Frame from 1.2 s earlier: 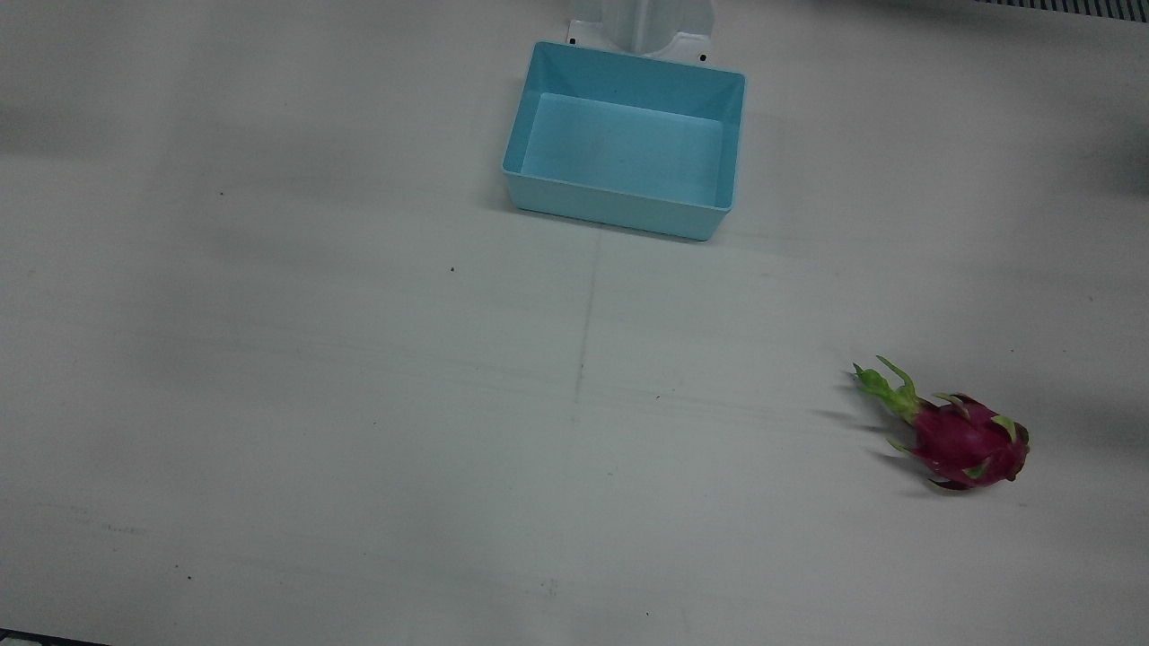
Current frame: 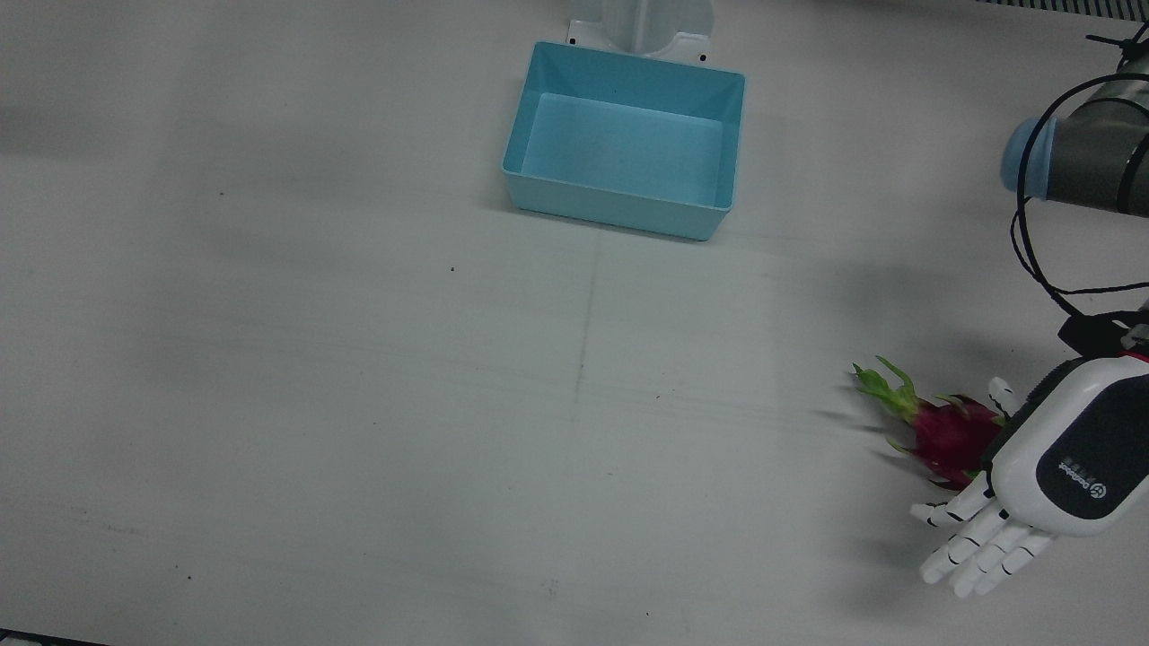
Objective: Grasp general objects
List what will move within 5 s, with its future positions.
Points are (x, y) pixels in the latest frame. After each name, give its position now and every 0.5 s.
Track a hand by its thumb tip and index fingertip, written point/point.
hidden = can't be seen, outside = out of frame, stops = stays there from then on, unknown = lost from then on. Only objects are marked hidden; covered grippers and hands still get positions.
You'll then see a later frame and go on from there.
pink dragon fruit: (953, 434) (953, 434) (953, 434) (953, 434) (949, 432) (941, 426) (878, 367) (816, 309) (742, 217) (655, 86) (631, 39)
white five-fingered robot hand: (996, 384)/(914, 510) (998, 382)/(920, 507) (1000, 380)/(927, 505) (1002, 379)/(933, 503) (993, 378)/(930, 487) (980, 374)/(922, 469) (916, 333)/(849, 414) (851, 291)/(775, 359) (775, 215)/(695, 259) (686, 99)/(606, 106) (665, 48)/(583, 46)

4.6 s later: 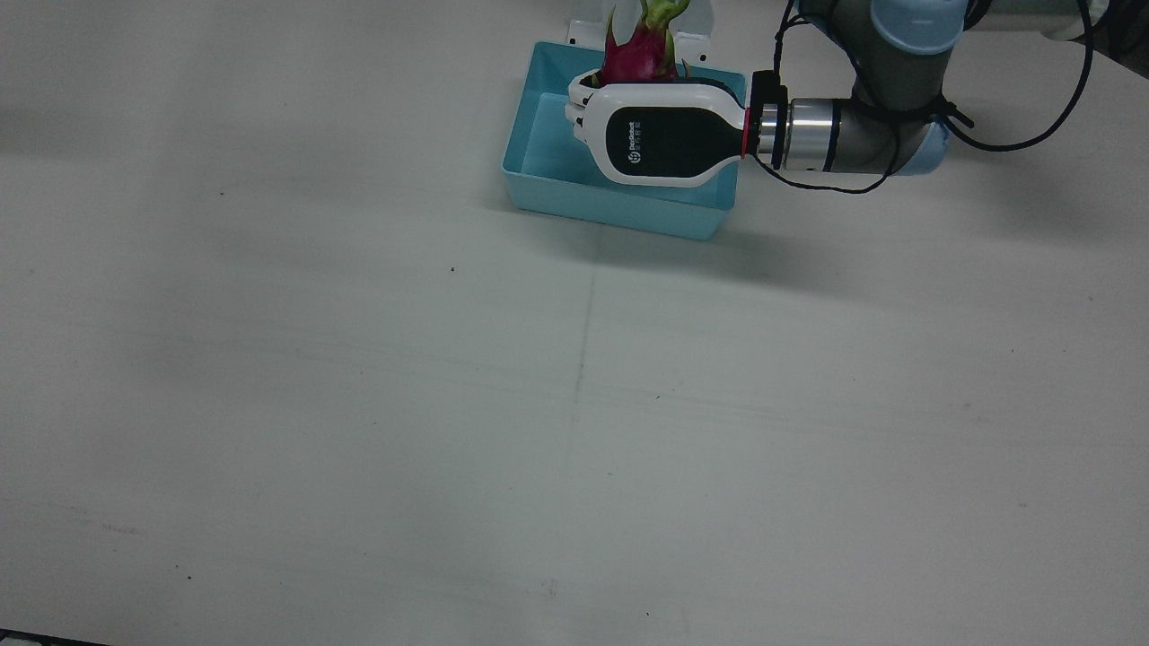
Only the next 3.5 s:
pink dragon fruit: (639, 63) (629, 33) (619, 37) (607, 102) (595, 105) (582, 104) stops
white five-fingered robot hand: (670, 79)/(591, 79) (664, 42)/(581, 39) (668, 18)/(570, 14) (690, 20)/(559, 18) (841, 171)/(726, 217) (999, 331)/(904, 428) outside outside

